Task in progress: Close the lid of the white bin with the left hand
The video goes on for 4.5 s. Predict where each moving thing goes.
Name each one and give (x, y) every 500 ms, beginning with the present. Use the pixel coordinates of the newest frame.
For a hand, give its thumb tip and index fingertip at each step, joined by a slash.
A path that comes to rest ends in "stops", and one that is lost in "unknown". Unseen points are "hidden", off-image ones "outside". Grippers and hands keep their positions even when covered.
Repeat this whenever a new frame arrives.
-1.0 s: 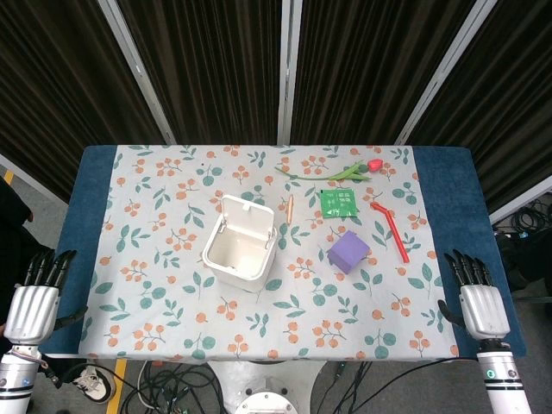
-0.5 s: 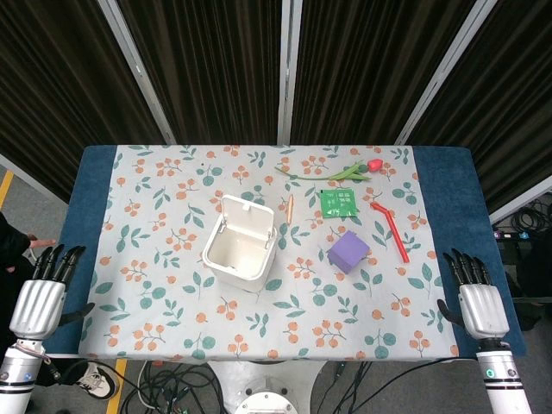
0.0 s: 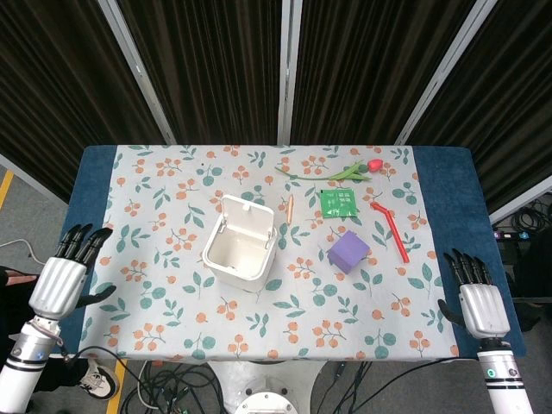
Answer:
white bin lid: (248, 217) (248, 217) (248, 217) (248, 219) (246, 225) (242, 236) (240, 244) stops
left robot hand: (115, 287)/(111, 230) (158, 227)/(174, 189) (216, 214)/(248, 185) (226, 217)/(258, 190) (217, 227)/(250, 202) (206, 244)/(239, 219) (205, 263)/(237, 238) (206, 267)/(238, 242) (170, 247)/(193, 211) (89, 283)/(98, 245)

